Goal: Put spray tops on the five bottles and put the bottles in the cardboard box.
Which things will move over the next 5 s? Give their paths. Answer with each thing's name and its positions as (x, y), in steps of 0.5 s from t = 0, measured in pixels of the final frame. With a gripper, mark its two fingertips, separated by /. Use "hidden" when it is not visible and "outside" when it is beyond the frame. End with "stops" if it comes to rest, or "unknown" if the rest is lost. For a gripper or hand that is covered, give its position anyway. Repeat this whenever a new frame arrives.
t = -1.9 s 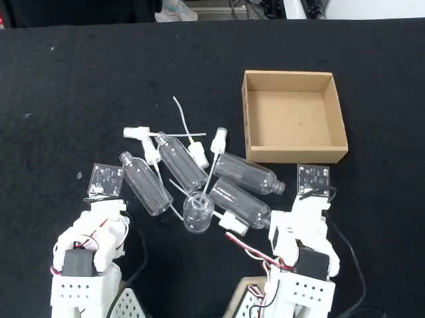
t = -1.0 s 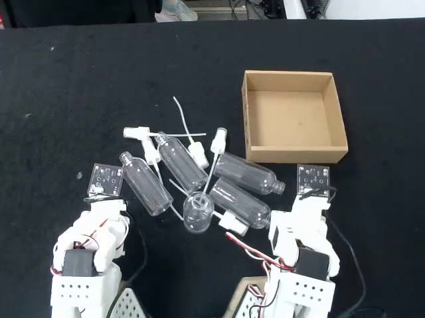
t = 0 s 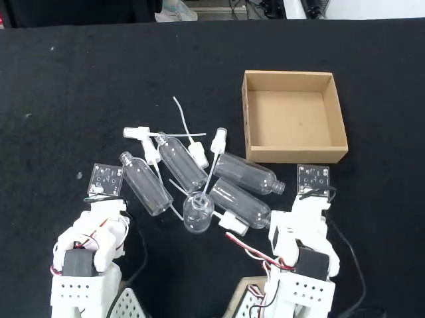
right gripper: (296, 209)/(304, 210) (310, 192)/(326, 195) (321, 172)/(346, 174) (309, 168)/(339, 162) (266, 189)/(293, 174) (222, 211)/(246, 186) (222, 232)/(246, 200) (203, 232)/(229, 199) (195, 225)/(224, 194) (180, 229)/(212, 198) (173, 222)/(207, 196)

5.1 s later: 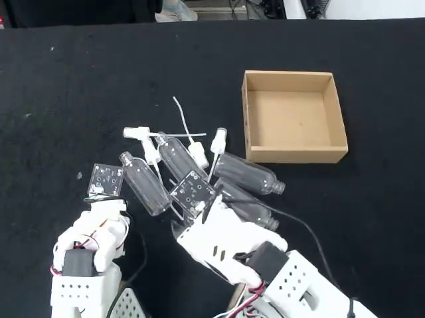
clear plastic bottle: (198, 212) (204, 206) (209, 201) (212, 197) hidden hidden hidden hidden hidden hidden hidden
right gripper: (172, 221)/(206, 195) (182, 214)/(213, 192) (191, 207)/(219, 188) (238, 197)/(264, 185) (340, 180)/(366, 185) (386, 174)/(410, 187) (395, 176)/(417, 191) (392, 171)/(414, 187) (388, 169)/(411, 184) stops

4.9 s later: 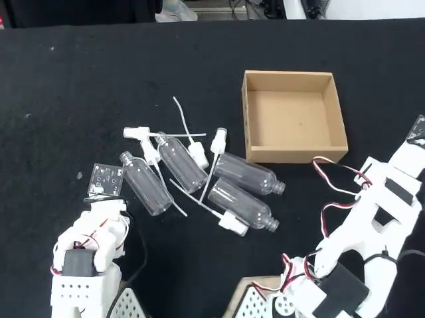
clear plastic bottle: hidden hidden hidden hidden hidden hidden hidden hidden (388, 172) (396, 152) (290, 140)
right gripper: (386, 168)/(409, 183) (382, 166)/(406, 181) (382, 166)/(406, 181) (382, 165)/(406, 181) (382, 165)/(405, 180) (379, 165)/(403, 179) (378, 164)/(402, 178) (378, 162)/(402, 177) (378, 161)/(402, 176) (384, 143)/(411, 159) (272, 142)/(305, 138)

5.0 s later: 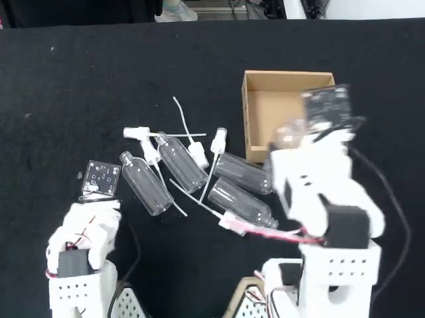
clear plastic bottle: (290, 140) (258, 155) (227, 169) (221, 173) stops
white spray top with tube: (150, 133) (150, 133) (150, 133) (148, 135) (144, 137) (141, 139) hidden hidden hidden hidden hidden
clear plastic bottle: (147, 184) (147, 184) (147, 184) (146, 185) (145, 185) (144, 185) (142, 187) (139, 190) stops
clear plastic bottle: (181, 163) (181, 163) (181, 163) (181, 165) (180, 167) (179, 169) (178, 174) (176, 179) stops
white spray top with tube: (156, 166) (156, 166) (156, 166) (155, 166) (154, 168) (153, 169) (150, 171) (147, 173) stops
white spray top with tube: (193, 142) (193, 142) (193, 142) (191, 143) (190, 144) (188, 146) (186, 150) (183, 155) stops
left gripper: (104, 207)/(112, 208) (97, 179)/(115, 179) (90, 151)/(119, 150) (99, 144)/(124, 140) (112, 142)/(131, 135) (125, 140)/(137, 130) (90, 136)/(102, 127) (43, 132)/(57, 124) (18, 146)/(32, 139) (8, 172)/(22, 165) (4, 185)/(18, 177)
right gripper: (272, 142)/(305, 138) (240, 157)/(271, 146) (209, 172)/(237, 153) (202, 175)/(230, 154) stops

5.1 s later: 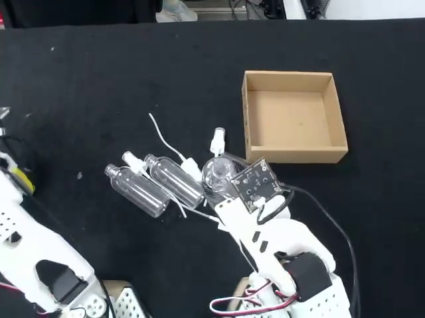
white spray top with tube: hidden hidden hidden hidden hidden (163, 74) (181, 76) (206, 98) (217, 113) (215, 113) (208, 109)
left gripper: (5, 184)/(19, 176) (9, 182)/(22, 174) (15, 180)/(29, 172) (23, 176)/(38, 170) (46, 153)/(65, 150) (117, 90)/(145, 91) (170, 61)/(203, 65) (194, 82)/(228, 90) (205, 96)/(239, 107) (204, 96)/(238, 108) (197, 91)/(230, 102)

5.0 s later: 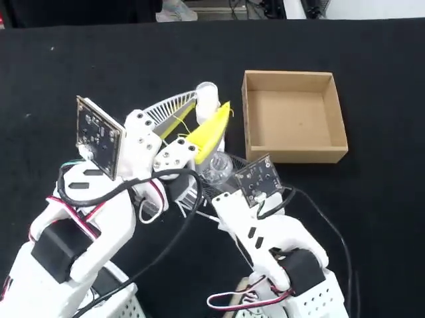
clear plastic bottle: (216, 170) (216, 170) (217, 170) (233, 160) (248, 150) (261, 132) (269, 101) (275, 77) (270, 76) (265, 75) (262, 75)
white spray top with tube: (208, 109) (216, 117) (220, 139) (239, 138) (258, 137) (271, 122) (275, 89) (277, 62) (272, 61) (267, 61) (264, 60)
left gripper: (197, 91)/(230, 102) (207, 101)/(238, 113) (215, 126)/(238, 137) (174, 127)/(202, 134) (133, 128)/(165, 130) (110, 131)/(143, 130) (114, 137)/(144, 136) (118, 142)/(144, 140) stops
right gripper: (198, 174)/(224, 152) (198, 174)/(224, 152) (198, 174)/(224, 152) (215, 162)/(243, 145) (232, 150)/(262, 138) (246, 130)/(277, 122) (256, 99)/(285, 95) (264, 74)/(291, 73) (259, 74)/(286, 73) (254, 74)/(281, 72) (251, 74)/(278, 72)

